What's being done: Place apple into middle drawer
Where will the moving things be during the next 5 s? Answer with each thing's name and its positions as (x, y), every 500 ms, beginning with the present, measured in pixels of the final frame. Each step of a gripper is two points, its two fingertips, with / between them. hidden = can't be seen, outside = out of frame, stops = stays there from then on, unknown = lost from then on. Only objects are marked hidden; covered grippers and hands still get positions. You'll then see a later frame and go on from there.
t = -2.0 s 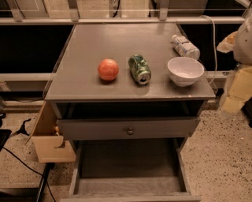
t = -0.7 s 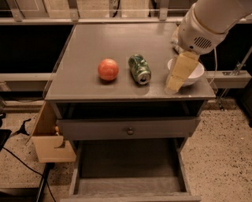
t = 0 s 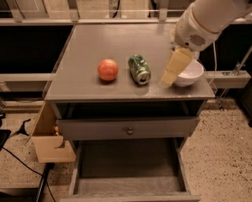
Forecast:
robot gripper with yellow fingers: (164, 85)/(171, 36) (149, 76)/(156, 28) (135, 69)/(141, 24) (129, 71)/(134, 28) (122, 74)/(128, 33) (116, 77)/(123, 37) (111, 78)/(117, 39) (107, 80)/(113, 43) (105, 87)/(110, 49) (104, 86)/(108, 53) (102, 81)/(106, 62)

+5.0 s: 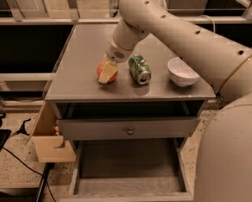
red apple: (108, 72) (108, 72) (110, 71) (114, 78) (119, 92) (121, 95) (124, 98) (130, 115) (133, 132) (134, 137) (136, 138)
robot gripper with yellow fingers: (102, 81)/(106, 62) (102, 81)/(106, 62) (105, 80)/(108, 60) (109, 90)/(112, 66) (113, 106)/(117, 78) (115, 109)/(119, 81) (117, 112)/(122, 84) (123, 130)/(128, 102) (127, 147)/(131, 119) (130, 151)/(132, 124) (132, 152)/(133, 126)

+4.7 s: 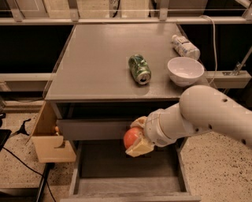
red apple: (135, 138) (137, 138) (139, 138) (140, 139) (142, 142) (144, 145) (144, 149) (143, 154) (142, 158) (141, 160) (140, 160)
robot gripper with yellow fingers: (130, 153)/(132, 125) (132, 152)/(134, 126) (134, 151)/(136, 126) (136, 152)/(137, 127) (137, 154)/(139, 130) (139, 157)/(141, 133) (139, 161)/(142, 138) (139, 165)/(141, 143) (138, 168)/(140, 147) (137, 170)/(139, 149) (136, 170)/(138, 150)

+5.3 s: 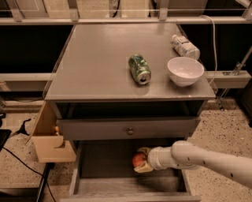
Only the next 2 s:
red apple: (140, 161) (138, 163) (135, 165) stops
robot gripper with yellow fingers: (136, 170)/(138, 151) (134, 172)/(137, 153) (132, 174)/(134, 155) stops

